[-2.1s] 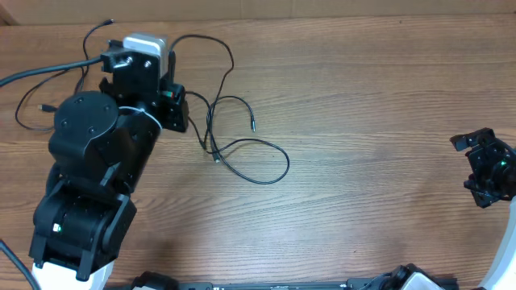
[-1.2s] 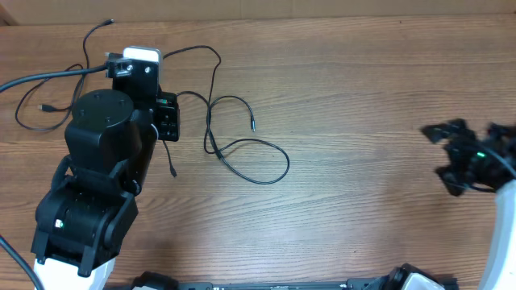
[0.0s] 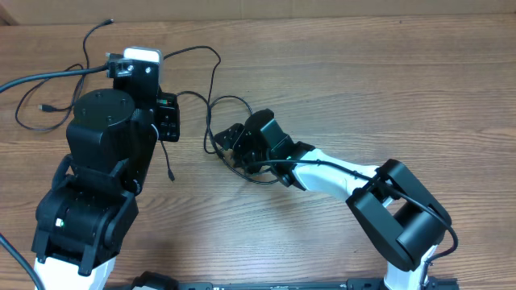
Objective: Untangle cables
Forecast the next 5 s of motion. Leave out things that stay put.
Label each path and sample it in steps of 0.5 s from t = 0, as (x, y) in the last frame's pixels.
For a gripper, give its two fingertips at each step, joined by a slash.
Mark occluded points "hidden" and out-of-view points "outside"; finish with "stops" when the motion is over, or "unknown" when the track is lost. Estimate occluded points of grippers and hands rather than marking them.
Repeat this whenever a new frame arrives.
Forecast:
short black cable with dark plugs: (189, 105) (193, 107) (184, 119) (149, 138) (117, 142) (120, 93) (149, 73) (158, 81) (166, 91) (174, 100) (176, 102)
long black cable with silver plugs: (232, 137) (258, 138) (311, 140) (345, 140) (373, 140) stops
robot's left gripper: (156, 77)/(156, 77) (147, 78)/(148, 78) (93, 88)/(94, 87) (62, 136)/(62, 136) (37, 108)/(37, 108) (72, 2)/(72, 2) (153, 47)/(153, 47) (100, 80)/(136, 62) (134, 28)/(177, 21) (305, 87)/(338, 94) (359, 151)/(382, 121)
robot's right gripper: (219, 137)/(232, 152) (248, 147)/(248, 147) (381, 137)/(381, 137) (402, 145)/(402, 145) (389, 138)/(415, 166) (386, 140)/(412, 168) (386, 140)/(412, 168) (390, 139)/(418, 167) (413, 100)/(443, 135) (428, 107)/(459, 145) (430, 125)/(462, 164)

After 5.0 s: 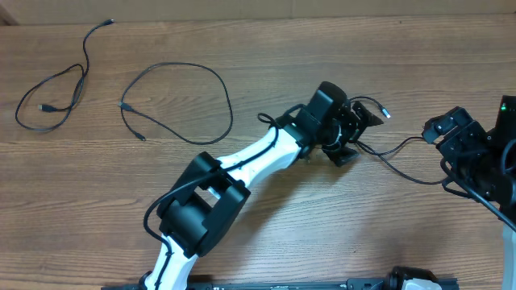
long black cable with silver plugs: (373, 140) (373, 140) (375, 142) (273, 158) (170, 174) (90, 187) (98, 188) (110, 185) stops
robot's left gripper: (359, 151)/(382, 121) (366, 165)/(383, 143) (380, 155)/(380, 155) (335, 123)/(335, 123) (235, 117)/(235, 117) (95, 174)/(95, 174) (91, 191)/(91, 191) (98, 196)/(103, 167) (86, 180)/(103, 144) (113, 166)/(153, 149) (110, 174)/(156, 161)
robot's right gripper: (430, 125)/(462, 164) (429, 127)/(461, 167) (428, 129)/(461, 169) (430, 126)/(462, 166) (431, 120)/(463, 160) (425, 118)/(457, 156) (424, 116)/(455, 155) (424, 114)/(456, 152) (425, 98)/(455, 136) (421, 98)/(451, 135) (421, 98)/(451, 135)

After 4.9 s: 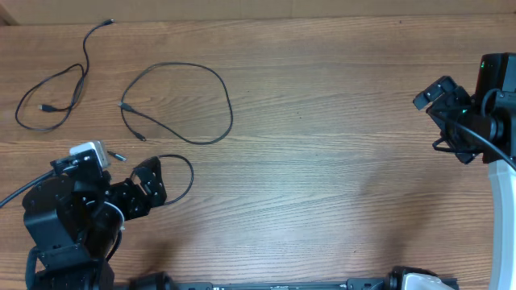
robot's left gripper: (111, 173)/(157, 160) (111, 174)/(157, 161) (109, 188)/(161, 181) (91, 245)/(153, 243) (93, 258)/(155, 256) (114, 195)/(166, 195) (129, 171)/(173, 169) (130, 173)/(173, 168) (137, 171)/(180, 169) stops

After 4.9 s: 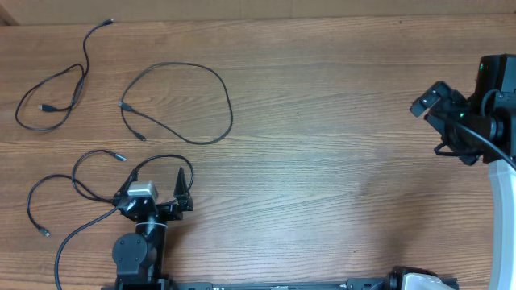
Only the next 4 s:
robot's right gripper: (416, 104)/(451, 137) (392, 134)/(431, 151) (381, 151)/(423, 145) (375, 160)/(416, 154) (373, 162)/(413, 160) (365, 166)/(407, 158) stops

